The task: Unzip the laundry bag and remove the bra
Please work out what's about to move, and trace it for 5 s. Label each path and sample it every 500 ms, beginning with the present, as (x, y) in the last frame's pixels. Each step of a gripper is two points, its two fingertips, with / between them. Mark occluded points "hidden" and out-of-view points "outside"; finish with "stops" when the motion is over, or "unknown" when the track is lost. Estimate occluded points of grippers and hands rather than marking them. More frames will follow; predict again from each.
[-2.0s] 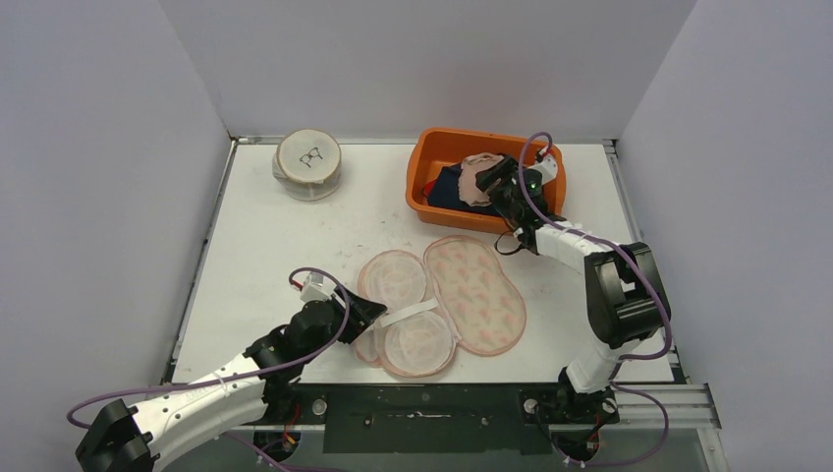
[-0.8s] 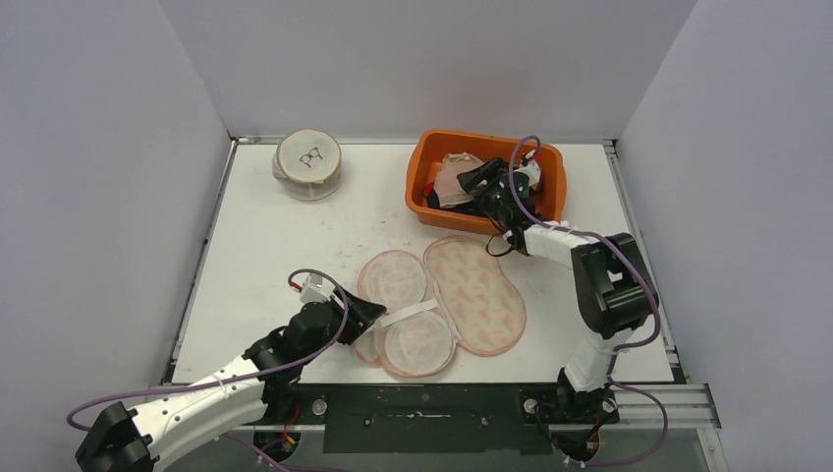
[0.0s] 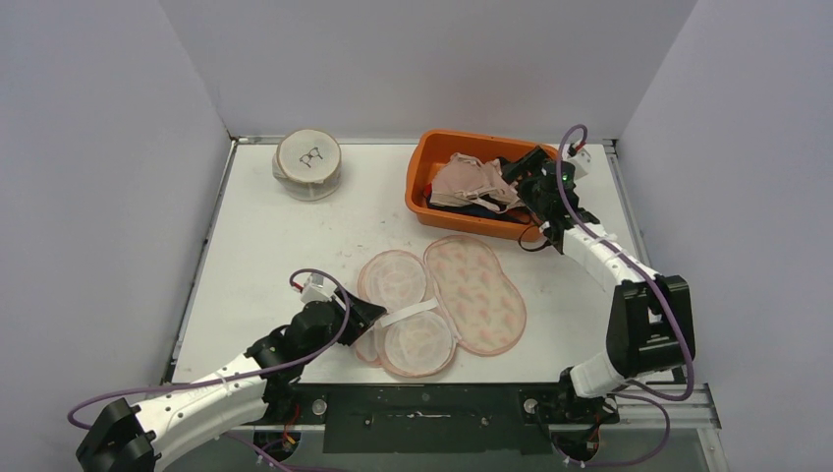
robot's right gripper: (504, 169)/(527, 189) (502, 182)/(525, 202) (505, 185)/(528, 200) (512, 201)/(516, 203) (532, 182)/(535, 184) (527, 179)/(549, 189) (483, 145)/(500, 151) (460, 181)/(472, 186) (457, 182)/(472, 189) (432, 160)/(448, 164) (430, 181)/(442, 184)

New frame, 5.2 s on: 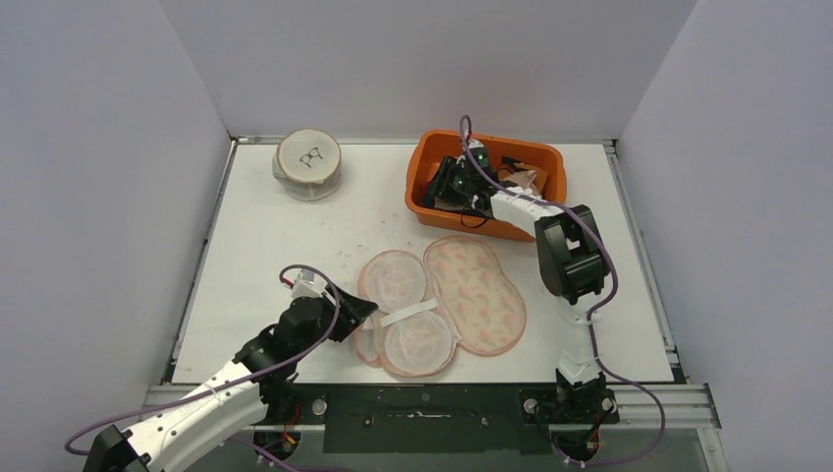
robot's left gripper: (364, 315)/(375, 305) (360, 318)/(371, 307) (342, 314)/(366, 297) (337, 310)/(368, 298) (349, 311)/(378, 301) (350, 315)/(378, 304) (350, 319)/(378, 307) (350, 321)/(378, 309) (345, 325)/(375, 313) (366, 323)/(393, 314) (370, 316)/(396, 308)
robot's right gripper: (426, 190)/(437, 193) (420, 177)/(442, 182) (444, 204)/(479, 200) (496, 286)/(529, 295) (508, 298)/(535, 308) (512, 303)/(528, 309) (514, 306)/(518, 307) (508, 294)/(511, 294) (497, 282)/(500, 282) (480, 289)/(483, 288) (439, 314)/(441, 312)

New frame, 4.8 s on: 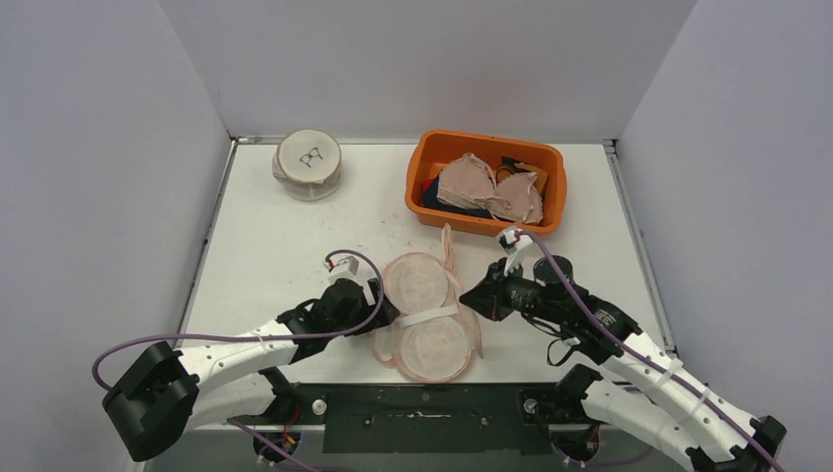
pink patterned laundry bag: (429, 312) (424, 315) (424, 318) (422, 319) (419, 323) (414, 323) (409, 324) (403, 324) (399, 325) (397, 325) (403, 321)
robot's left gripper: (371, 319)/(398, 312) (363, 308)/(390, 296) (376, 317)/(398, 302) (389, 316)/(405, 303) (399, 312)/(400, 311) (387, 303)/(389, 303) (376, 318)/(378, 317) (367, 327)/(371, 325) (350, 323)/(369, 314) (353, 329)/(360, 326) (363, 320)/(366, 318)
robot's right gripper: (460, 298)/(462, 297) (422, 323)/(424, 321) (415, 333)/(417, 331) (411, 341)/(413, 338) (407, 352)/(413, 343) (429, 314)/(455, 300) (430, 312)/(456, 304) (432, 325)/(453, 319) (431, 320)/(455, 313) (426, 318)/(445, 312) (444, 334)/(457, 331)

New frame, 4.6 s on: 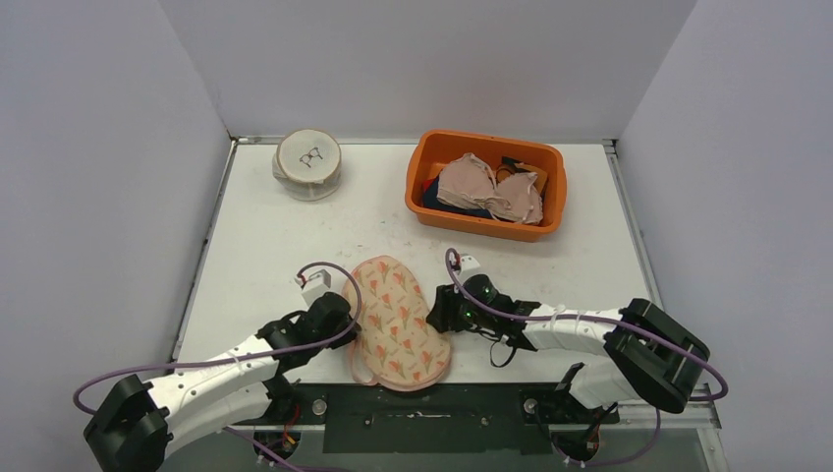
pink patterned laundry bag: (397, 323) (406, 320) (413, 318) (415, 318) (410, 319) (409, 322) (409, 321) (408, 321) (408, 321) (408, 322) (389, 305)
robot's left gripper: (353, 328)/(358, 326) (370, 313)/(374, 312) (359, 293)/(379, 287) (390, 333)/(392, 333) (383, 340)/(385, 340) (376, 334)/(378, 333) (357, 314)/(382, 311) (356, 287)/(388, 283) (366, 283)/(392, 280) (379, 284)/(393, 282) (379, 279)/(381, 279)
robot's right gripper: (428, 318)/(443, 314) (446, 336)/(459, 332) (447, 306)/(466, 301) (410, 277)/(416, 276) (408, 273)/(413, 273) (403, 263)/(418, 260) (432, 305)/(457, 297) (440, 325)/(464, 319) (440, 328)/(462, 319) (442, 330)/(464, 322) (444, 333)/(466, 324)

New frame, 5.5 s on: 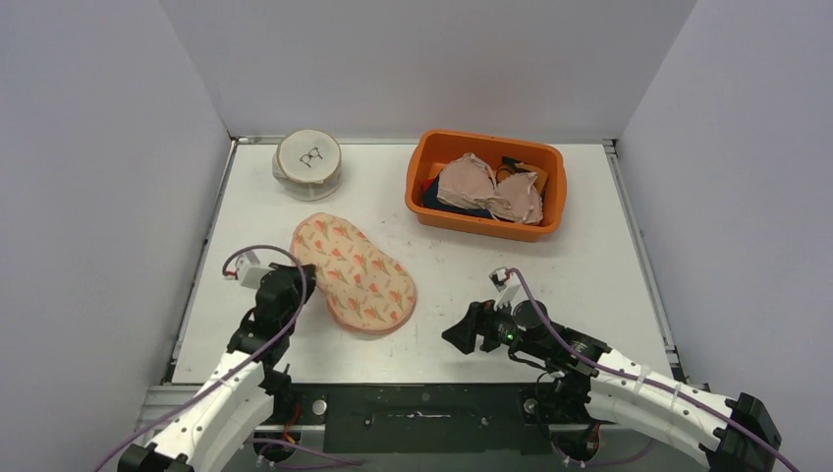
pink patterned laundry bag: (353, 274) (322, 260) (295, 249) (286, 245) stops
robot's left gripper: (309, 267)/(310, 265) (255, 277)/(255, 275) (250, 272)/(249, 269) (246, 274)/(241, 244) (287, 249)/(288, 243) (295, 256)/(295, 253) (293, 251)/(293, 245) (281, 217)/(292, 186) (285, 196)/(299, 164) (295, 190)/(301, 176) (297, 162)/(298, 160)

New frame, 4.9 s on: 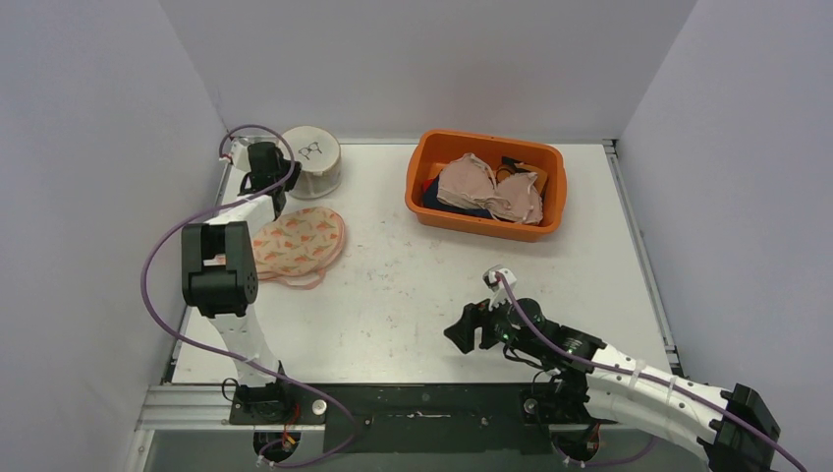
white cylindrical mesh laundry bag: (308, 162) (316, 131) (406, 202) (440, 300) (425, 290) (427, 295) (424, 295) (420, 295) (417, 296) (413, 297) (403, 297)
robot's left gripper: (297, 165)/(297, 163) (310, 109)/(311, 107) (396, 198)/(397, 197) (414, 298)/(416, 298) (402, 291)/(403, 290) (407, 300)/(408, 299) (407, 315)/(416, 301) (415, 323)/(422, 315) (416, 317)/(417, 316) (410, 306)/(411, 304) (400, 309)/(401, 306)
robot's right gripper: (445, 331)/(469, 319) (451, 325)/(476, 313) (478, 281)/(506, 273) (471, 291)/(499, 284) (449, 319)/(469, 312) (441, 310)/(452, 310) (441, 307)/(444, 307) (445, 311)/(447, 313) (440, 304)/(460, 306) (436, 320)/(462, 307) (425, 328)/(444, 314)

